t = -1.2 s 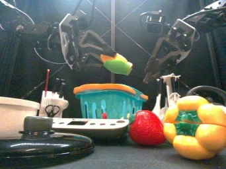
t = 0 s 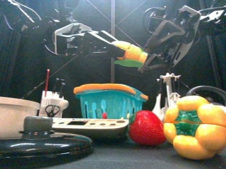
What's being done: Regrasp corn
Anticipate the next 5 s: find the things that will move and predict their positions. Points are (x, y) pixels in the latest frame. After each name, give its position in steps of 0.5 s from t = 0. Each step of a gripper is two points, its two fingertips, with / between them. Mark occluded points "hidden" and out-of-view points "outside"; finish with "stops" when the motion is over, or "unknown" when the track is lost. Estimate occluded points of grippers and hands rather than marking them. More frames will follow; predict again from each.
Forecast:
yellow toy corn with green husk: (130, 54) (130, 52) (131, 53) (130, 56) (132, 56) (134, 57) (134, 59) (134, 60) stops
left gripper: (124, 54)/(123, 46) (126, 50)/(123, 43) (126, 52)/(124, 45) (128, 48)/(122, 49) (123, 39)/(118, 50) (120, 33)/(116, 53) (123, 42)/(119, 64) (129, 47)/(123, 67) (132, 47)/(126, 67) (133, 49)/(127, 68) (134, 49)/(127, 68)
right gripper: (145, 49)/(139, 70) (140, 50)/(138, 67) (138, 49)/(140, 60) (137, 51)/(139, 60) (141, 51)/(143, 60) (142, 53)/(144, 61) (142, 54)/(144, 62) (142, 55)/(144, 63) stops

